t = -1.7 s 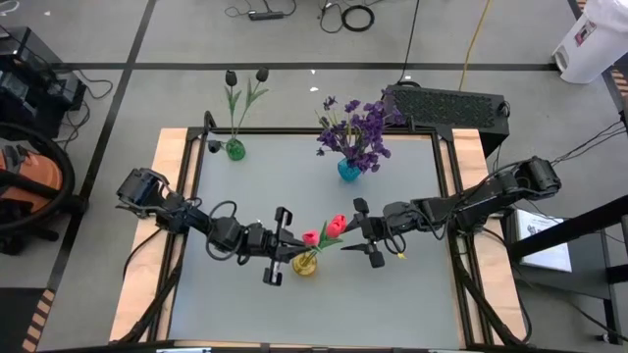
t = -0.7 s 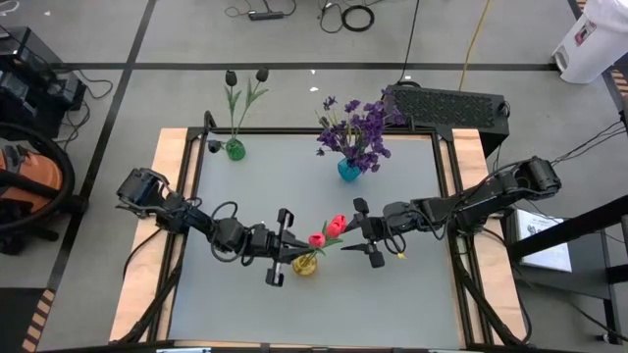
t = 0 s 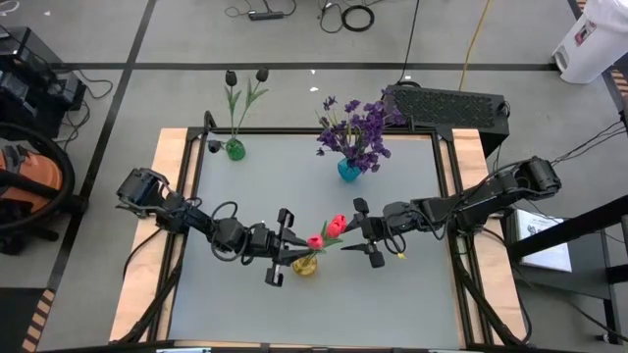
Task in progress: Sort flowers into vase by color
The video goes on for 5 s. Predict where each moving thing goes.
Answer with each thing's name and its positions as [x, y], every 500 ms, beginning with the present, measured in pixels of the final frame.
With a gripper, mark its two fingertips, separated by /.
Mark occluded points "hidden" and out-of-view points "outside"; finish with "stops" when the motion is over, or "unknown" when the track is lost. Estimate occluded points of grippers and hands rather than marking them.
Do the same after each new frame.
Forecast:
red tulip with green stem: [314, 247] [323, 246] [330, 245] stops
robot's left gripper: [313, 247]/[312, 253] [314, 245]/[312, 253] [315, 246]/[314, 255] [298, 235]/[297, 244] [269, 213]/[270, 221] [249, 196]/[251, 203] [240, 194]/[242, 200] stops
robot's right gripper: [340, 248]/[337, 234] [340, 248]/[337, 234] [340, 248]/[337, 234] [340, 248]/[337, 234] [341, 248]/[337, 234] [340, 248]/[337, 234] [340, 248]/[336, 234] [366, 235]/[362, 221] [418, 225]/[412, 210] [407, 229]/[402, 215] [401, 232]/[396, 219]

